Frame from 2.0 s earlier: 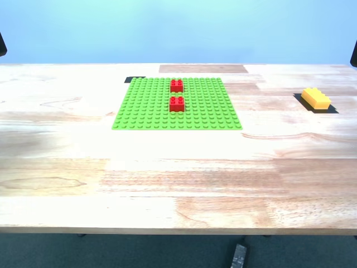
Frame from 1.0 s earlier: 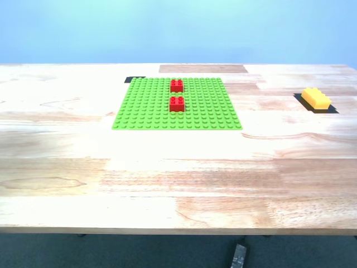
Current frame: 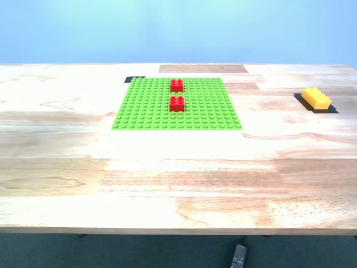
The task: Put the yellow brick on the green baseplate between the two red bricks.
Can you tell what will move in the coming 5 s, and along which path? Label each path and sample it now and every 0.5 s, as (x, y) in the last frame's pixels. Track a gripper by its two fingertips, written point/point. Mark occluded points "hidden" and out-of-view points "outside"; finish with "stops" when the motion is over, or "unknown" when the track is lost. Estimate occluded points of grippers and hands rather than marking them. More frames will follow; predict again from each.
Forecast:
yellow brick: (316, 98) (316, 98) (316, 98) (316, 98) (314, 90) (304, 51) (268, 23) (207, 36) (183, 70) (179, 84) (178, 91)
right gripper: outside (324, 63)/(349, 62) (320, 74)/(343, 72) (313, 93)/(334, 88) (306, 100)/(323, 93) (299, 60)/(312, 54) (266, 33)/(275, 27) (210, 46)/(213, 39) (187, 78)/(187, 71) (183, 93)/(183, 85) (182, 98)/(182, 90)

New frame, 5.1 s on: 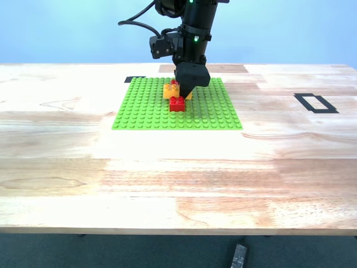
right gripper: (181, 99)/(181, 91) (181, 100)/(181, 92) (180, 98)/(180, 90) (179, 96)/(180, 87) (180, 86)/(180, 80) (177, 86)/(177, 83) (176, 88)/(176, 85) (175, 90)/(175, 88) (176, 86)/(177, 84) outside outside

